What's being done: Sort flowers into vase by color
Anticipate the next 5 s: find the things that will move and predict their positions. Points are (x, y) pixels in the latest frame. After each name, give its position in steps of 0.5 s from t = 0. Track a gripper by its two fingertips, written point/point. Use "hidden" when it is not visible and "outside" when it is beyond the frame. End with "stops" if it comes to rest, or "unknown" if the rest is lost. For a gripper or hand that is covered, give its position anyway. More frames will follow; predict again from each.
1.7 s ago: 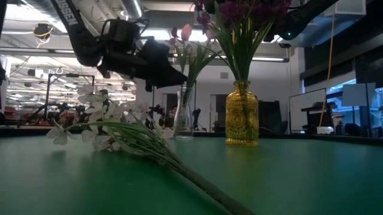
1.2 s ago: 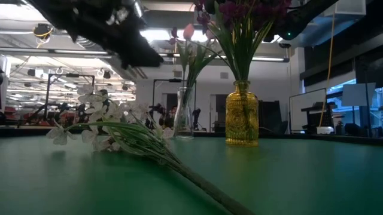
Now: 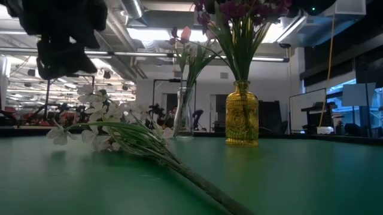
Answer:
white flower bunch: (135, 140) (135, 140) (135, 141) (136, 145) (136, 150) (114, 119) (96, 42) (93, 30) (81, 10) (105, 1) hidden
purple flower bunch: (242, 48) (242, 48) (242, 48) (242, 48) (242, 48) (242, 48) (242, 48) (242, 48) (242, 48) (236, 48) (233, 48)
robot's left gripper: (93, 71)/(94, 50) (154, 71)/(150, 59) (152, 108)/(134, 109) (165, 107)/(146, 110) (153, 154)/(131, 163) (125, 128)/(124, 128) (138, 48)/(138, 48) (130, 36)/(130, 36) (117, 10)/(117, 9) outside outside

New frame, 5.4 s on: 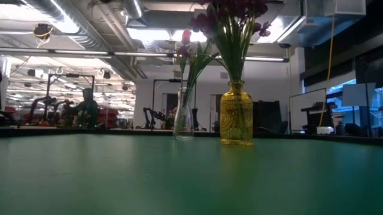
robot's left gripper: outside outside outside outside outside outside outside outside (153, 9)/(157, 4) outside outside

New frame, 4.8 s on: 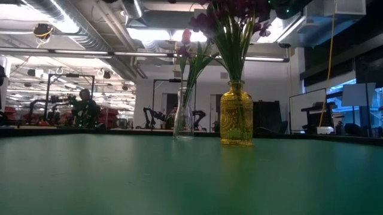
white flower bunch: hidden hidden hidden hidden (183, 12) (183, 33) (182, 48) (181, 64) (179, 65) (178, 68) (177, 70)
robot's left gripper: outside outside outside outside (179, 6)/(179, 6) (187, 37)/(187, 37) (190, 58)/(190, 58) (188, 77)/(188, 77) (185, 87)/(187, 85) (176, 74)/(179, 71) (161, 79)/(166, 76)
robot's right gripper: outside outside outside outside outside outside/(229, 8) (234, 3)/(229, 12) stops

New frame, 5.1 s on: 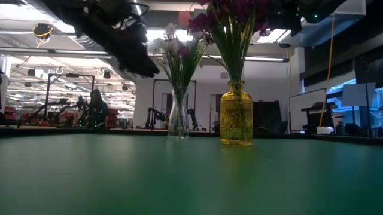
robot's left gripper: (156, 77)/(160, 73) (136, 37)/(137, 31) (116, 32)/(116, 30) (112, 48)/(112, 48) (109, 49)/(109, 49) (105, 55)/(105, 55) stops
robot's right gripper: (234, 6)/(229, 16) (248, 22)/(244, 30) (277, 27)/(275, 36) (289, 42)/(289, 44) (300, 52)/(300, 52) (296, 58)/(296, 58) (299, 57)/(299, 57) (302, 54)/(302, 54) stops

